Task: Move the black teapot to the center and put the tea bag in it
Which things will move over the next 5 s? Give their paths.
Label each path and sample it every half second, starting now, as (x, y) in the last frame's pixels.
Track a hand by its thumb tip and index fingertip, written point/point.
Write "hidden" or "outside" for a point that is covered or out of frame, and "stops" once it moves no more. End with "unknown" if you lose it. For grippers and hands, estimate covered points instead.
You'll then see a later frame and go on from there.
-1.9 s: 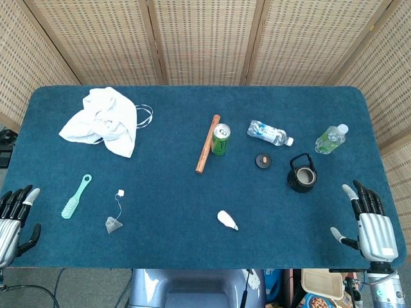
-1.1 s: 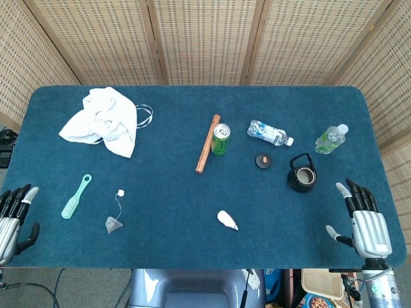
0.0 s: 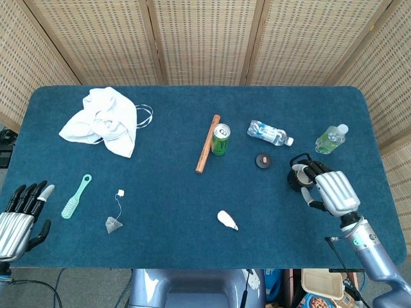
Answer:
black teapot: (302, 176) (302, 176) (302, 176) (302, 176) (302, 176) (302, 176) (303, 178) (304, 178) (304, 182) stops
left robot hand: (48, 221)/(53, 187) (50, 219)/(56, 185) (50, 218)/(56, 184) (49, 219)/(55, 185) (49, 220)/(54, 186) (50, 220)/(56, 186) (51, 220)/(57, 185) (53, 219)/(59, 185) stops
right robot hand: (303, 189)/(293, 167) (297, 173)/(283, 157) (290, 165)/(275, 153) (290, 166)/(277, 156) (291, 165)/(281, 157) (293, 164)/(288, 159) (298, 163)/(294, 159) (302, 167)/(299, 164) (302, 176)/(299, 173) (306, 178)/(303, 175) (308, 176)/(304, 173)

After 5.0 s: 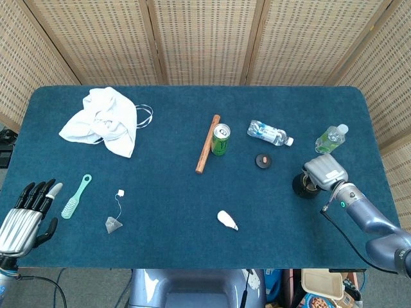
black teapot: (307, 184) (304, 184) (295, 182) (279, 184) (253, 189) (230, 191) (215, 189) (211, 194) (208, 200) (208, 203) (210, 204)
left robot hand: (55, 219)/(61, 184) (53, 219)/(59, 184) (52, 218)/(57, 183) (51, 214)/(56, 180) (50, 212)/(55, 177) (47, 213)/(52, 178) (42, 214)/(46, 179) stops
right robot hand: (308, 176)/(304, 173) (304, 175)/(302, 172) (298, 175)/(295, 172) (283, 178)/(281, 175) (258, 182)/(254, 178) (230, 185)/(227, 182) (214, 185)/(210, 181) (208, 190)/(204, 187) (206, 198)/(202, 193) (202, 204)/(200, 192) (201, 212)/(199, 188)

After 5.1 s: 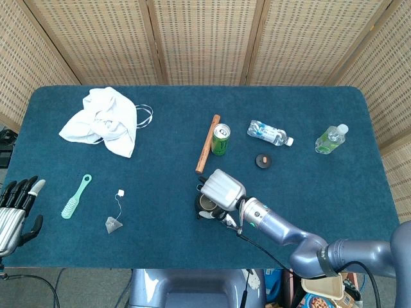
left robot hand: (40, 216)/(44, 181) (44, 212)/(51, 178) (56, 208)/(67, 175) (78, 204)/(95, 175) (99, 208)/(120, 183) (106, 204)/(122, 184) (109, 200)/(121, 182) (112, 198)/(121, 182) (116, 198)/(122, 185) stops
right robot hand: (200, 213)/(198, 187) (224, 196)/(228, 172) (266, 180)/(277, 161) (297, 185)/(311, 168) (313, 195)/(327, 180) (319, 200)/(333, 186) (320, 200)/(334, 188) (322, 201)/(335, 189) (324, 202)/(337, 191) (328, 203)/(340, 191) (330, 203)/(342, 193)

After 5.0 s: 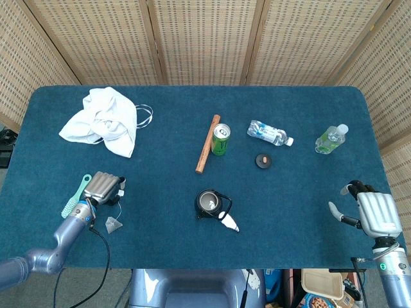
tea bag with string and tag: (114, 221) (114, 221) (114, 221) (114, 221) (114, 222) (114, 221) (122, 215) (141, 206) (178, 194) (188, 190) (200, 195)
left robot hand: (119, 196)/(123, 187) (120, 196)/(123, 189) (121, 196)/(123, 191) (121, 197)/(122, 194) (121, 197)/(123, 194) (123, 193)/(125, 190) (134, 192)/(137, 188) (152, 192)/(155, 189) (170, 185)/(173, 182) (188, 179)/(191, 175) (200, 181)/(203, 178)
right robot hand: (330, 203)/(342, 193) (332, 204)/(344, 194) (333, 205)/(345, 195) (333, 206)/(344, 195) (333, 206)/(344, 195) (329, 205)/(341, 193) (322, 207)/(332, 193) (317, 210)/(326, 195) (316, 210)/(326, 195) (318, 210)/(327, 195) (321, 210)/(330, 195)

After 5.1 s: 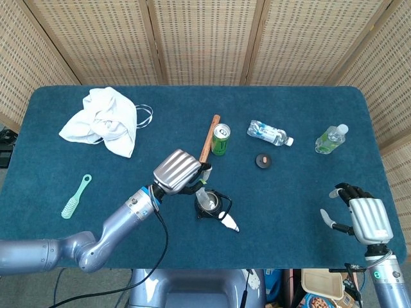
tea bag with string and tag: (203, 196) (207, 200) (209, 203) stops
left robot hand: (202, 182)/(205, 179) (205, 189)/(207, 186) (203, 214)/(207, 210) (192, 221)/(195, 216) (180, 218)/(183, 214) (173, 215)/(180, 208) (171, 213)/(186, 199) (174, 212)/(193, 196) (182, 215)/(200, 200) (188, 214)/(204, 201) (191, 216)/(208, 205)

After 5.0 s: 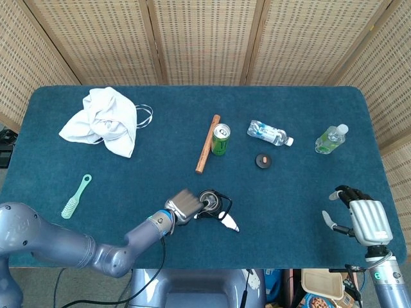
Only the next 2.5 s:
left robot hand: (191, 216)/(208, 205) (180, 208)/(200, 191) (134, 192)/(148, 167) (76, 194)/(82, 163) (45, 208)/(44, 175) (45, 219)/(45, 186)
right robot hand: (324, 212)/(331, 198) (324, 211)/(330, 197) (324, 211)/(330, 195) (330, 212)/(333, 193) (333, 214)/(334, 194) (329, 217)/(329, 196)

